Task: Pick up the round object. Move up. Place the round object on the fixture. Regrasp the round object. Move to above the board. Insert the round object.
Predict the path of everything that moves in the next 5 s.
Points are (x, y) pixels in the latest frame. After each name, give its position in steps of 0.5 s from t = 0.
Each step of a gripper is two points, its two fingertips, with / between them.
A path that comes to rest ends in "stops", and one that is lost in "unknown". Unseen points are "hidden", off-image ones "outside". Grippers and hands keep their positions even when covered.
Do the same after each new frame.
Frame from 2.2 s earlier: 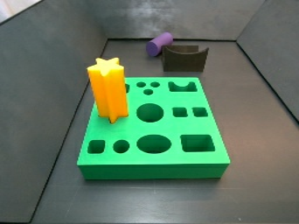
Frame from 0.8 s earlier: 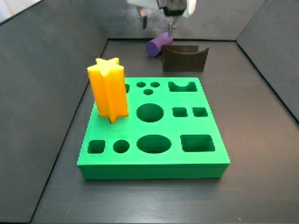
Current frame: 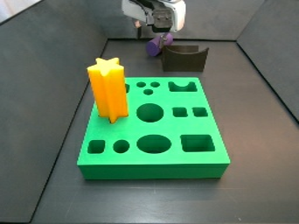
purple cylinder: (159, 44) (156, 44) (155, 43) (155, 43) (153, 44) (152, 42) (152, 34) hidden hidden hidden (165, 5)
gripper: (161, 47)/(141, 39) (158, 49)/(138, 42) (156, 53)/(137, 45) (159, 50)/(149, 45) (157, 51)/(150, 47) (155, 51)/(147, 47) (156, 41)/(148, 38) (157, 29)/(149, 26) (157, 11)/(149, 9) (159, 0)/outside (174, 14)/(161, 13)

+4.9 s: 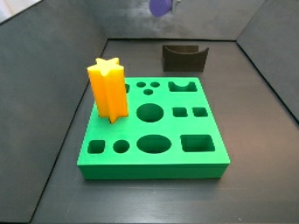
purple cylinder: (162, 4) (176, 10) (187, 12) (192, 1) (188, 2) (188, 10) (187, 30) (185, 46) stops
gripper: (171, 12)/(159, 11) (183, 21)/(169, 20) (193, 24)/(180, 24) (199, 8)/(185, 8) (198, 6)/(183, 7) (196, 15)/(182, 16) (194, 41)/(181, 41) (193, 54)/(181, 54) (203, 48)/(175, 48) (208, 27)/(177, 27) (214, 6)/(180, 4)

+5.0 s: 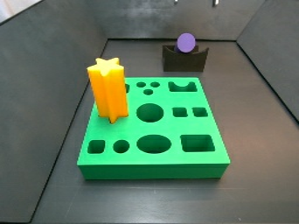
purple cylinder: (185, 47) (185, 47) (185, 47) (185, 47) (185, 47) (185, 47) (185, 47) (185, 47) (185, 47) (185, 44) (187, 36)
gripper: (214, 6)/(180, 4) (215, 2)/outside (213, 2)/outside (211, 0)/outside outside outside (205, 3)/(174, 1) (200, 27)/(171, 26) (197, 44)/(170, 45) (197, 50)/(171, 50) (191, 48)/(179, 48)

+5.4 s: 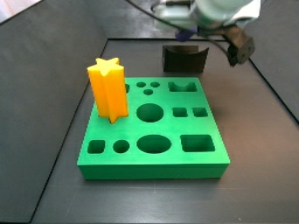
purple cylinder: (188, 29) (193, 6) hidden hidden hidden hidden hidden hidden (145, 1) (148, 20) (151, 38)
gripper: (195, 31)/(182, 32) (201, 7)/(186, 7) outside outside outside outside outside outside outside outside (167, 37)/(141, 33)

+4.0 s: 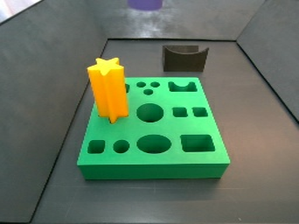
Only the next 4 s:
purple cylinder: (145, 1) (148, 20) (151, 38) (155, 57) (156, 76) (155, 90) (152, 96) (151, 99) (150, 98)
gripper: outside outside (167, 37)/(141, 33) (168, 56)/(144, 51) (172, 86)/(151, 79) (168, 90)/(147, 83) (160, 104)/(141, 96) (160, 103)/(141, 95) (157, 104)/(142, 92)

